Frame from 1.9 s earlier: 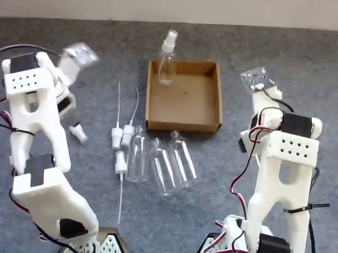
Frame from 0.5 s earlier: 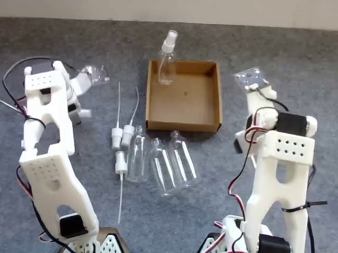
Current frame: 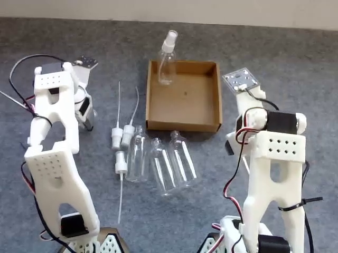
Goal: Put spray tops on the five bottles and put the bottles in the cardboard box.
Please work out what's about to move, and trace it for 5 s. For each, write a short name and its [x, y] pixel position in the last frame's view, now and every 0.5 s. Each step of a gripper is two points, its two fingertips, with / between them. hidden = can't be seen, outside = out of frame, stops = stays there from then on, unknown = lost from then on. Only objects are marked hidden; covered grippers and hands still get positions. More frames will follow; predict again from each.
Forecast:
white spray top: [88, 112] hidden hidden hidden hidden [145, 64] [171, 65] [195, 61] [198, 63] [196, 82] [194, 98]
left gripper: [90, 129]/[84, 113] [99, 132]/[80, 116] [99, 131]/[87, 119] [89, 115]/[81, 109] [118, 84]/[104, 81] [146, 53]/[127, 53] [186, 45]/[164, 43] [211, 44]/[190, 40] [215, 47]/[193, 43] [211, 70]/[191, 66] [207, 90]/[188, 86]
right gripper: [237, 146]/[257, 140] [237, 146]/[257, 140] [237, 146]/[257, 140] [235, 144]/[255, 139] [210, 140]/[231, 132] [184, 135]/[207, 125] [173, 134]/[196, 124] [174, 134]/[197, 123] [173, 137]/[196, 126] stops

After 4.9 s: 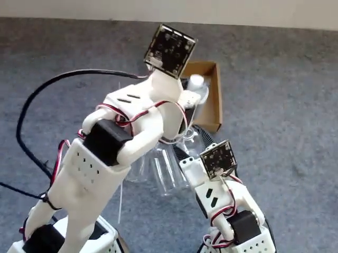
white spray top: [194, 94] [193, 117] [192, 120] [190, 123] [189, 123] [190, 123] [195, 116] [192, 103] [170, 95] [148, 86] [151, 91]
clear plastic bottle: [189, 144] [190, 145] [190, 145] [191, 146] [190, 145] [190, 144] [194, 139] [193, 127] [176, 119] [159, 112] [160, 114]
left gripper: [208, 84]/[188, 81] [204, 114]/[187, 110] [202, 120]/[185, 115] [202, 122]/[181, 115] [196, 106]/[173, 98] [188, 98]/[166, 91] [168, 105]/[148, 100] [146, 115]/[126, 110] [155, 129]/[134, 120] [165, 142]/[142, 129] [163, 139]/[140, 126]
right gripper: [174, 137]/[196, 126] [175, 138]/[199, 129] [175, 137]/[199, 129] [176, 137]/[201, 128] [176, 136]/[200, 127] [176, 135]/[200, 126] [180, 130]/[205, 122] [179, 120]/[204, 113] [164, 116]/[187, 107] [148, 111]/[170, 101] [149, 113]/[171, 103]

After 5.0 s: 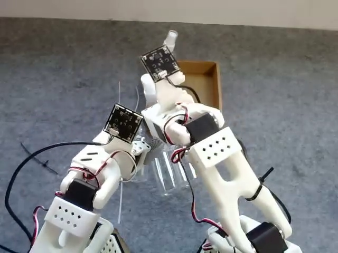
white spray top: [151, 91] [177, 72] [208, 39] [208, 42] [206, 40] [204, 46] hidden hidden hidden hidden [208, 54]
clear plastic bottle: [160, 114] [180, 96] [205, 59] [204, 61] [202, 58] [202, 64] hidden hidden hidden [204, 71] [204, 71]
left gripper: [163, 139]/[140, 126] [163, 134]/[137, 123] [162, 139]/[137, 128] [162, 141]/[137, 129] [161, 141]/[137, 129] [161, 141]/[137, 129] [161, 141]/[137, 129] [161, 141]/[137, 129] [159, 139]/[135, 128] [154, 136]/[129, 125] [110, 119]/[86, 117]
right gripper: [149, 113]/[171, 103] [167, 93]/[191, 85] [192, 52]/[217, 50] [194, 52]/[215, 51] [192, 46]/[214, 46] [192, 52]/[213, 52] [194, 56]/[220, 55] [192, 56]/[224, 54] [193, 51]/[230, 50] [200, 44]/[235, 42] [199, 61]/[232, 57]

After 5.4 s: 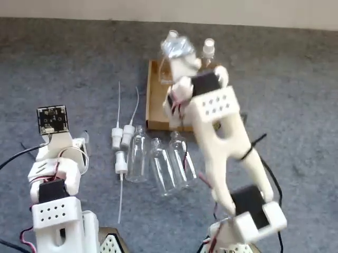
clear plastic bottle: [182, 160] [182, 160] [184, 161] [231, 165] [270, 162] [279, 156] hidden hidden hidden hidden hidden
left gripper: [86, 131]/[61, 131] [88, 138]/[64, 135] [88, 138]/[64, 135] [89, 139]/[65, 137] stops
right gripper: [172, 103]/[199, 93] [168, 150]/[192, 141] [175, 163]/[194, 157] [224, 168]/[243, 164] [263, 167]/[282, 166] [269, 162]/[288, 162] [269, 149]/[288, 150] [269, 144]/[287, 146] [268, 145]/[286, 147] [266, 147]/[284, 149] [266, 147]/[284, 150]

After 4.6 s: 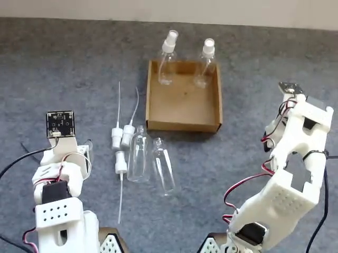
white spray top: [117, 125] [117, 125] [117, 125] [117, 125] [117, 125] [111, 130] [96, 141] [96, 145] [96, 146] hidden hidden
left gripper: [89, 140]/[66, 138] [89, 140]/[66, 138] [90, 143]/[67, 141] [109, 140]/[89, 134] [117, 128]/[105, 124] [106, 122]/[99, 120] [72, 130]/[65, 127] [99, 151]/[89, 138] [105, 161]/[100, 141] [106, 160]/[104, 144] [104, 153]/[101, 142]
right gripper: [266, 147]/[284, 149] [266, 148]/[284, 150] [262, 129]/[283, 131] [238, 149]/[260, 145] [222, 154]/[244, 147] [217, 150]/[240, 142] stops

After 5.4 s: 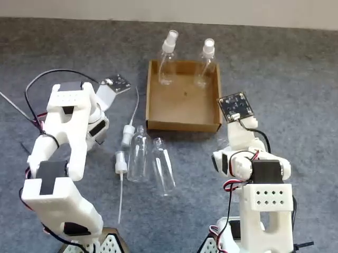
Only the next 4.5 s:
clear plastic bottle: [229, 153] [229, 153] [229, 153] [229, 153] [229, 154] [225, 153] [218, 150] [211, 146] [203, 143] [201, 142]
left gripper: [99, 143]/[92, 135] [106, 146]/[89, 133] [103, 151]/[88, 138] [99, 156]/[86, 142] [91, 157]/[81, 148] [80, 127]/[71, 120] [122, 104]/[109, 97] [177, 85]/[159, 76] [232, 66]/[209, 56] [244, 67]/[221, 57]
right gripper: [217, 153]/[240, 144] [217, 153]/[240, 144] [217, 153]/[240, 144] [217, 153]/[240, 144] [217, 154]/[240, 146] [213, 154]/[236, 145] [205, 148]/[229, 138] [196, 141]/[221, 131] [188, 133]/[213, 123] [185, 132]/[212, 123]

